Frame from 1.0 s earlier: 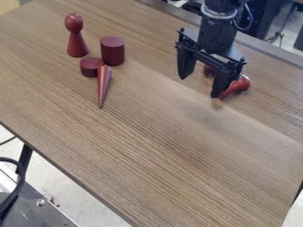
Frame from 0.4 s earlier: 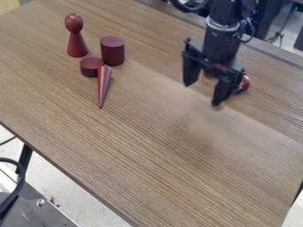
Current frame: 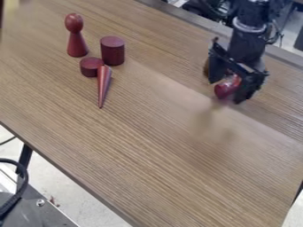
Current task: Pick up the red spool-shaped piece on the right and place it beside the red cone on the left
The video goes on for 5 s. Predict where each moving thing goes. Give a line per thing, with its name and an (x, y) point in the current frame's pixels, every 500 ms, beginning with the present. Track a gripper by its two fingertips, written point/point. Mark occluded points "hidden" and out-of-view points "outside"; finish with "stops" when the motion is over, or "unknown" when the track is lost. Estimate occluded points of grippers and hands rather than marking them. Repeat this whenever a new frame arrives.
red spool-shaped piece: (231, 86) (233, 87) (236, 89) (229, 87) (216, 82) (197, 67) (164, 65) (150, 64) (134, 68) (120, 71) (119, 72)
dark red ridged cone: (214, 68) (214, 67) (213, 66) (208, 66) (200, 65) (198, 72) (195, 77) (189, 80) (179, 81) (170, 82) (166, 80)
slender red cone: (104, 83) (104, 83) (104, 83) (104, 83) (104, 83) (104, 83) (104, 83) (103, 84) (100, 84) (96, 85) (89, 87)
black robot gripper: (212, 83)/(236, 103) (216, 83)/(240, 102) (220, 83)/(244, 100) (216, 82)/(239, 96) (206, 80)/(228, 90) (185, 65)/(208, 74) (151, 66)/(175, 68) (137, 67)/(160, 67) (121, 70)/(144, 70) (109, 70)/(133, 72) (109, 61)/(139, 64)

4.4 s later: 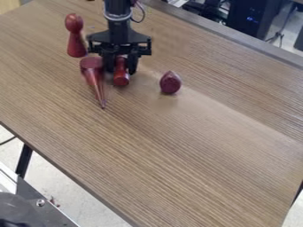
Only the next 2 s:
red spool-shaped piece: (121, 71) (120, 72) (118, 73) (122, 73) (128, 73)
dark red ridged cone: (170, 82) (166, 80) (163, 79) (166, 77) (173, 75)
slender red cone: (97, 85) (91, 87) (84, 89) (87, 88) (98, 85)
short dark red cylinder: (91, 66) (88, 67) (84, 67) stops
black robot gripper: (109, 72)/(132, 73) (109, 63)/(138, 66) (109, 53)/(144, 58) (125, 48)/(163, 55) (152, 45)/(192, 56)

